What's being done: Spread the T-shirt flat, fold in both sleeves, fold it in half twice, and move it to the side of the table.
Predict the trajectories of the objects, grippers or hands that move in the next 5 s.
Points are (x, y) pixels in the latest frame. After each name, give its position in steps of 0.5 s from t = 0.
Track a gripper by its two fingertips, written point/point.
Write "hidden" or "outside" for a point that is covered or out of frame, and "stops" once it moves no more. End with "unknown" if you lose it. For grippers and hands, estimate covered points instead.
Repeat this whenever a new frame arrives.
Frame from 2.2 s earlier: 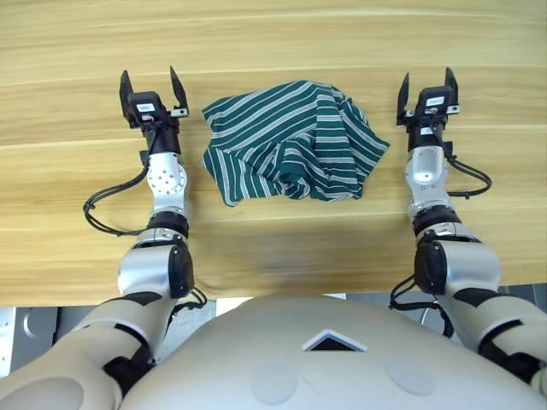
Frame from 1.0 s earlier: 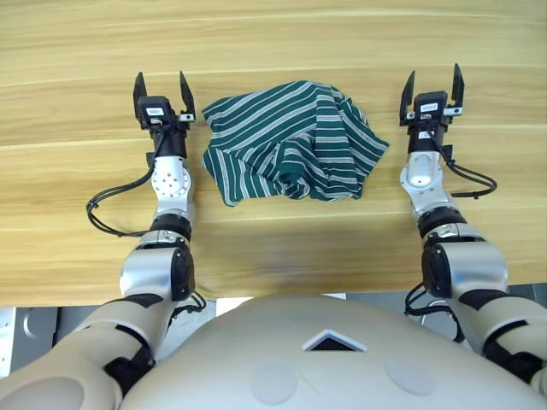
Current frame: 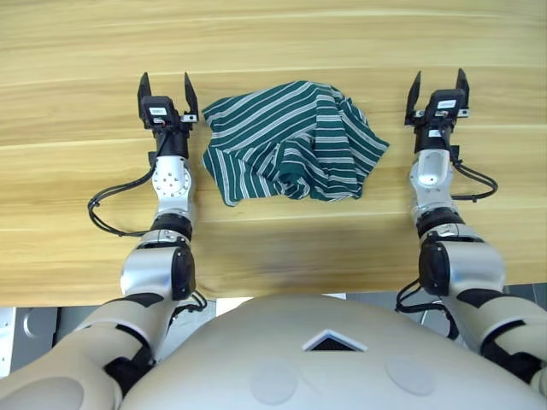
green striped T-shirt: (293, 142) (293, 142) (293, 142) (293, 142) (292, 142) (288, 141) (283, 141) (282, 142) (282, 142) (294, 162) (309, 161)
left gripper: (146, 72)/(186, 72) (221, 154)/(246, 182) (252, 188)/(268, 224) (254, 187)/(269, 222) (233, 165)/(247, 197) (203, 152)/(219, 181) (193, 146)/(213, 176) (215, 163)/(226, 192) (234, 180)/(236, 200) (224, 177)/(225, 187) (200, 148)/(206, 159)
right gripper: (461, 68)/(420, 70) (389, 161)/(367, 183) (349, 185)/(335, 213) (353, 178)/(345, 198) (346, 184)/(344, 194) (345, 183)/(344, 191) (347, 181)/(346, 188) (347, 179)/(346, 187) (345, 178)/(345, 186) (381, 173)/(378, 182) (431, 140)/(425, 151)

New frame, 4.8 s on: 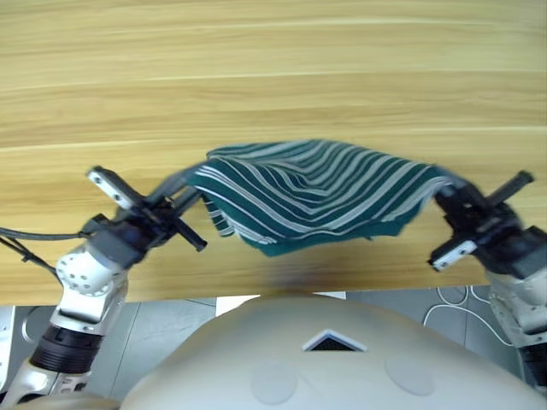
green striped T-shirt: (313, 193) (303, 114) (292, 34) (297, 103) (294, 104) (295, 104) (298, 114) stops
left gripper: (202, 165)/(208, 178) (198, 123)/(204, 131) (195, 82)/(200, 85) (209, 161)/(215, 169) (195, 152)/(211, 164) (171, 111)/(194, 126) (138, 125)/(160, 140) (175, 146)/(186, 165) (190, 130)/(196, 155) (193, 130)/(197, 144) (189, 129)/(191, 134)
right gripper: (437, 167)/(431, 179) (423, 100)/(415, 108) (409, 32)/(400, 37) (384, 162)/(380, 173) (355, 162)/(349, 179) (306, 152)/(302, 169) (305, 164)/(300, 180) (319, 102)/(304, 126) (327, 89)/(308, 113) (333, 88)/(315, 112) (340, 90)/(320, 112)

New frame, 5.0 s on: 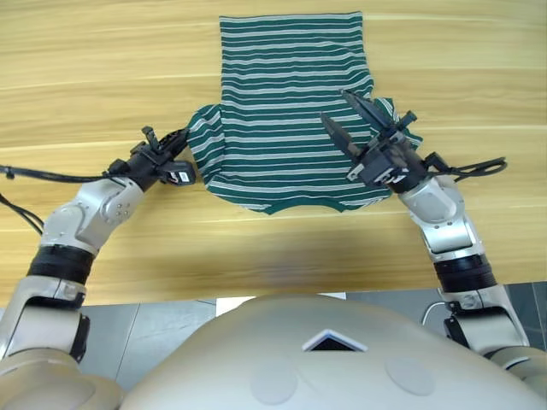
left gripper: (189, 129)/(191, 134) (196, 111)/(198, 117) (238, 119)/(239, 126) (258, 122)/(259, 136) (258, 119)/(264, 141) (217, 84)/(238, 103) (219, 87)/(238, 108) (221, 91)/(238, 112) (223, 93)/(238, 116) (224, 95)/(238, 119) (225, 97)/(240, 121)
right gripper: (340, 90)/(320, 112) (339, 92)/(320, 114) (337, 96)/(318, 118) (357, 91)/(338, 112) (445, 74)/(427, 94) (428, 131)/(419, 147) (441, 129)/(431, 146) (453, 127)/(443, 145) (444, 123)/(436, 143) (421, 118)/(417, 141) (418, 123)/(418, 131)

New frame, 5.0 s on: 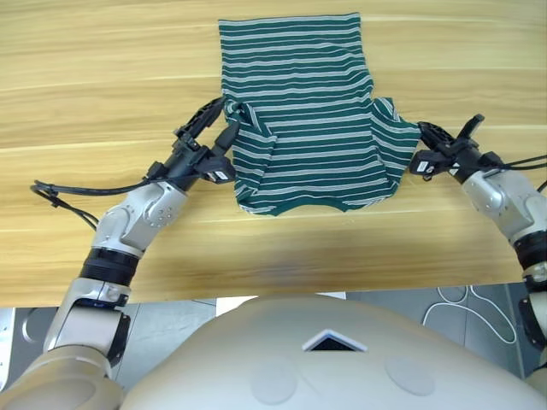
green striped T-shirt: (308, 115) (307, 115) (301, 114) (299, 114) (299, 114) (299, 115) (299, 115) (299, 115) (299, 115) (294, 126) (288, 106)
left gripper: (225, 97)/(240, 121) (233, 102)/(246, 126) (239, 107)/(249, 131) (242, 110)/(251, 134) (241, 129)/(247, 152) (238, 159)/(240, 180) (250, 175)/(243, 197) (251, 185)/(245, 197) (248, 183)/(245, 189) (234, 164)/(233, 171) (224, 84)/(225, 93)
right gripper: (418, 123)/(418, 131) (415, 112)/(415, 120) (368, 117)/(369, 125) (352, 119)/(348, 131) (364, 131)/(358, 150) (383, 154)/(378, 176) (384, 162)/(382, 188) (373, 171)/(373, 190) (373, 184)/(374, 190) (373, 156)/(375, 164) (368, 69)/(366, 81)

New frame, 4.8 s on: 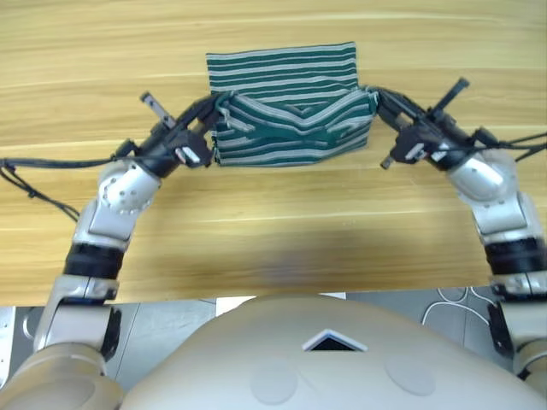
green striped T-shirt: (288, 109) (288, 100) (287, 100) (286, 114) (284, 124) (282, 122) (287, 143) (291, 159) (288, 160) (282, 163) (276, 166)
left gripper: (226, 94)/(225, 102) (220, 69)/(225, 80) (201, 46)/(214, 58) (159, 26)/(186, 40) (139, 16)/(172, 36) (203, 52)/(211, 86) (226, 123)/(232, 155) (241, 134)/(250, 166) (240, 69)/(252, 105) (208, 42)/(231, 78) (176, 16)/(211, 51)
right gripper: (370, 88)/(371, 97) (364, 42)/(358, 56) (346, 41)/(339, 60) (310, 111)/(310, 133) (295, 156)/(298, 183) (371, 104)/(359, 134) (375, 98)/(362, 130) (363, 103)/(352, 134) (356, 109)/(346, 139) (351, 119)/(342, 149) (345, 130)/(338, 158)

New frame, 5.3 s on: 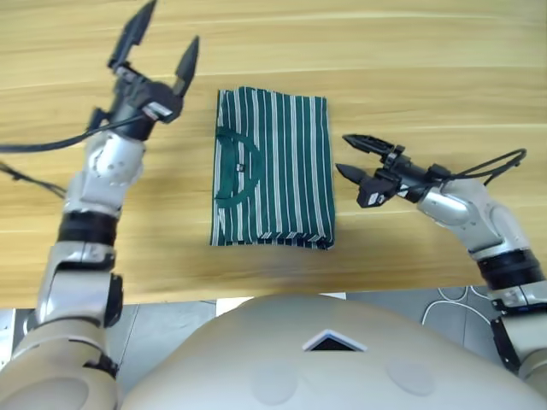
green striped T-shirt: (273, 168) (275, 169) (278, 169) (279, 169) (278, 168) (276, 165) (270, 154) (272, 128) (269, 121) (263, 119) (259, 118)
left gripper: (156, 0)/(198, 35) (192, 84)/(214, 119) (227, 168)/(229, 204) (245, 212)/(238, 235) (240, 226)/(237, 233) (231, 218)/(228, 224) (226, 177)/(225, 184) (213, 129)/(216, 136) (184, 108)/(199, 116) (151, 95)/(182, 105) (132, 86)/(171, 98)
right gripper: (342, 136)/(335, 164) (336, 168)/(333, 196) (330, 201)/(331, 228) (328, 216)/(332, 239) (332, 219)/(336, 228) (334, 209)/(338, 217) (333, 167)/(335, 176) (330, 86)/(331, 96) (310, 66)/(306, 85) (285, 65)/(277, 95) (271, 64)/(259, 101)

